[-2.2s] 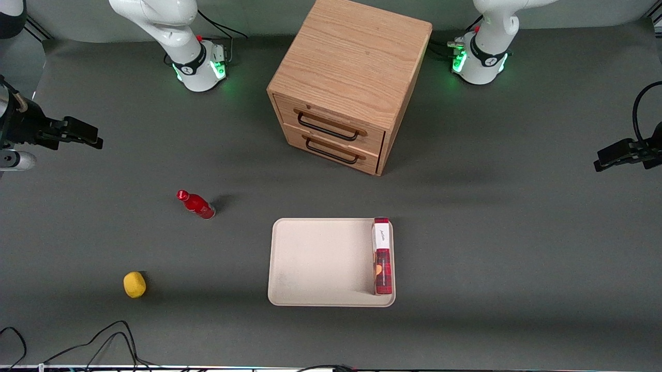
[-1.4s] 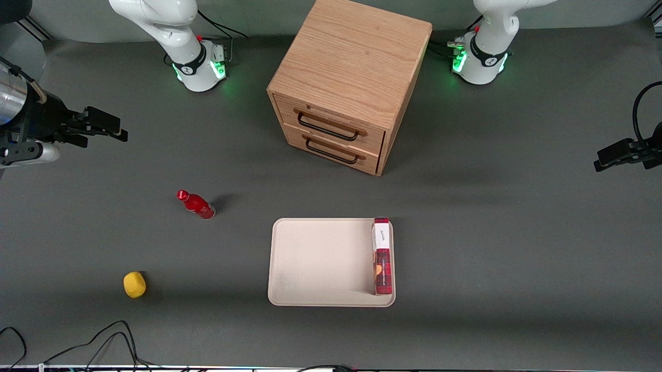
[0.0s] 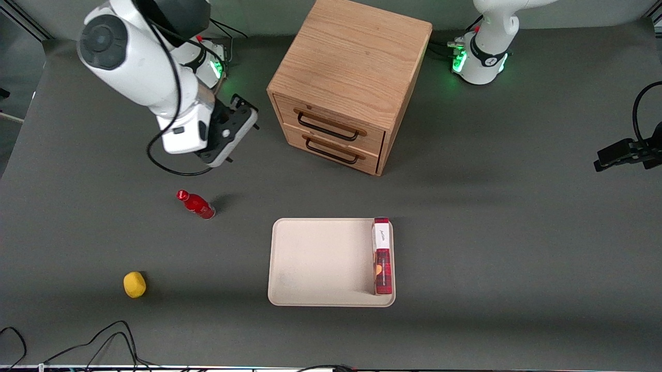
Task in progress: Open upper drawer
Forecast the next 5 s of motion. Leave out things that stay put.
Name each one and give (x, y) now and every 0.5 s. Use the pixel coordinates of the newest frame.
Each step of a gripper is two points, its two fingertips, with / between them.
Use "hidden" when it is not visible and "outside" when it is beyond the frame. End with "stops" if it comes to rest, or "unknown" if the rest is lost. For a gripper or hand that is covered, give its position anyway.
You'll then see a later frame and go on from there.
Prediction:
gripper: (232, 159)/(256, 129) (263, 159)/(280, 127) (285, 161)/(299, 129) (298, 161)/(313, 130) (304, 158)/(319, 128) (308, 152)/(323, 123) (308, 154)/(323, 124) (311, 160)/(326, 131) (314, 162)/(328, 133) (312, 171)/(326, 143) (311, 177)/(326, 149)

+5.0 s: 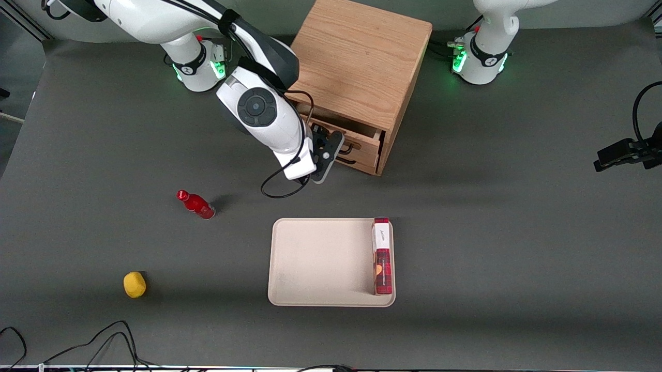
wooden upper drawer with black handle: (340, 101) (338, 106) (335, 113) (331, 122) (328, 127) (326, 132) (323, 138) (321, 143) (320, 145) (319, 147) (317, 152)
gripper: (312, 177)/(326, 148) (308, 182)/(323, 154) (302, 189)/(318, 160) (297, 198)/(312, 169) (295, 205)/(311, 175) (290, 213)/(306, 183) (288, 218)/(305, 189) (285, 223)/(302, 193) (283, 226)/(300, 196) (280, 227)/(297, 197) (273, 230)/(291, 200)

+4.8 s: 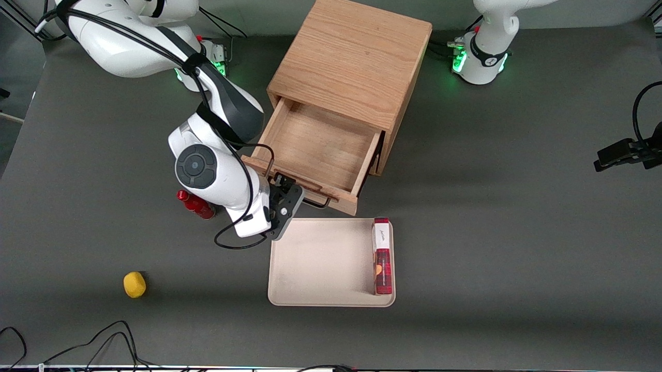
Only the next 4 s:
gripper: (277, 227)/(294, 197) (270, 236)/(288, 206) (262, 228)/(281, 197) (232, 195)/(254, 162) (143, 155)/(178, 128) (95, 142)/(135, 133) (69, 135)/(106, 136) stops

